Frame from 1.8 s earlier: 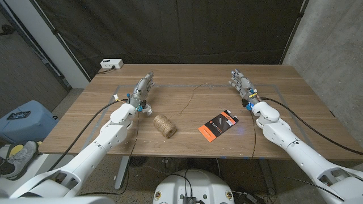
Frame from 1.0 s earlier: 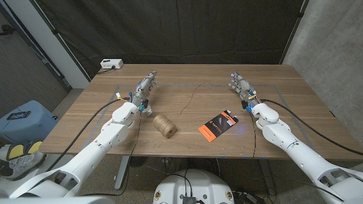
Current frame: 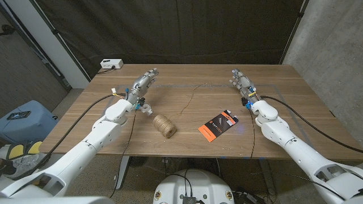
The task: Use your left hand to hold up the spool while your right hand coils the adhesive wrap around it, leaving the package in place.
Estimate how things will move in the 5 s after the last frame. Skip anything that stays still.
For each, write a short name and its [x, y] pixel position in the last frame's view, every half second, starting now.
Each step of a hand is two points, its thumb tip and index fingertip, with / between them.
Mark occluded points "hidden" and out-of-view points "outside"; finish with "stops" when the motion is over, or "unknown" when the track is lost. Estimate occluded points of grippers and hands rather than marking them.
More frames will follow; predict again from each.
left robot hand: [155, 80]/[158, 69] [155, 77]/[157, 66] [159, 75]/[160, 65] [163, 73]/[163, 64] [164, 75]/[166, 64] [166, 78]/[168, 66] [167, 81]/[171, 67] [166, 84]/[172, 70] [165, 88]/[173, 73] [165, 92]/[174, 77] [164, 95]/[176, 80]
right robot hand: [230, 81]/[233, 71] [230, 79]/[233, 69] [232, 78]/[235, 68] [233, 78]/[236, 68] [234, 77]/[237, 67] [235, 77]/[239, 67] [236, 77]/[240, 66] [238, 76]/[240, 66] [239, 75]/[241, 65] [240, 74]/[242, 64] [242, 75]/[244, 64]

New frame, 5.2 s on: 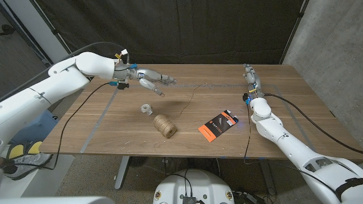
left robot hand: [164, 96]/[176, 82] [162, 99]/[176, 85] [161, 103]/[175, 88] [158, 107]/[173, 92] [155, 111]/[171, 96] [153, 115]/[170, 100] [152, 117]/[170, 103] [152, 119]/[170, 105] [152, 121]/[169, 107] [151, 122]/[168, 108] [150, 124]/[168, 110]
right robot hand: [243, 75]/[244, 65] [244, 75]/[245, 65] [245, 76]/[246, 66] [246, 77]/[247, 66] [247, 78]/[247, 68] [248, 78]/[248, 68] [250, 79]/[249, 69] [251, 79]/[250, 70] [252, 80]/[251, 71] stops

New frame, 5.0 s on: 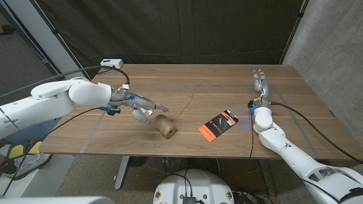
right robot hand: [255, 79]/[253, 70] [256, 74]/[254, 65] [256, 71]/[254, 63] [255, 71]/[252, 63] [253, 73]/[250, 64] stops

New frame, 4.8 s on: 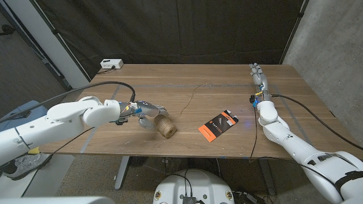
brown twine spool: [165, 126] [165, 126] [165, 126] [165, 126] [165, 126] [165, 125] [166, 124] [166, 124] [166, 124] [167, 122] [169, 119]
left robot hand: [153, 127]/[168, 114] [154, 129]/[169, 116] [156, 130]/[169, 117] [156, 132]/[169, 118] [155, 132]/[168, 117] [155, 130]/[168, 115] [156, 130]/[169, 114] [157, 129]/[169, 114] [157, 129]/[170, 114] [159, 126]/[171, 112] [161, 123]/[173, 109]
right robot hand: [252, 74]/[250, 65] [253, 74]/[251, 65] [253, 75]/[252, 66] [254, 75]/[252, 67] stops

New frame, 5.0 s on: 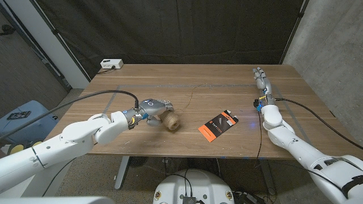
brown twine spool: [169, 119] [171, 115] [175, 109] [179, 101] [184, 95] [188, 90] [191, 85] [194, 81] [197, 77] [199, 73] [200, 71]
left robot hand: [161, 123]/[173, 109] [163, 119]/[175, 106] [166, 113]/[178, 100] [171, 106]/[182, 93] [176, 100]/[188, 87] [180, 95]/[191, 82] [184, 90]/[194, 77] [187, 86]/[197, 72] [190, 83]/[199, 68] [193, 79]/[201, 65] [194, 77]/[201, 63]
right robot hand: [255, 78]/[254, 69] [253, 77]/[251, 68] [250, 76]/[248, 67] [247, 76]/[245, 67] [244, 75]/[242, 66] [242, 74]/[240, 65] [239, 73]/[238, 64] [237, 73]/[236, 64] [234, 74]/[233, 65] [232, 75]/[231, 68] [231, 78]/[229, 71]

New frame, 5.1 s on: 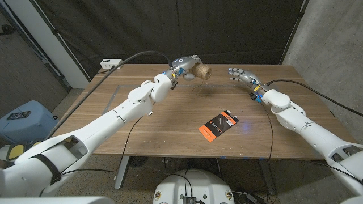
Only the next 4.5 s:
brown twine spool: [200, 70] [201, 69] [203, 66] [204, 63] [204, 62] [204, 61] [205, 59] [205, 59] stops
left robot hand: [195, 77]/[201, 62] [196, 76]/[202, 61] [198, 73]/[204, 58] [199, 71]/[204, 56] [199, 70]/[204, 55] [199, 68]/[204, 53] [200, 67]/[205, 51] [201, 66]/[205, 51] stops
right robot hand: [230, 79]/[229, 71] [229, 81]/[228, 75] [227, 82]/[226, 76] [225, 82]/[224, 76] [221, 81]/[221, 75] [218, 82]/[218, 76] [216, 84]/[216, 78] [214, 86]/[215, 81] [213, 88]/[213, 83] [211, 88]/[211, 83]

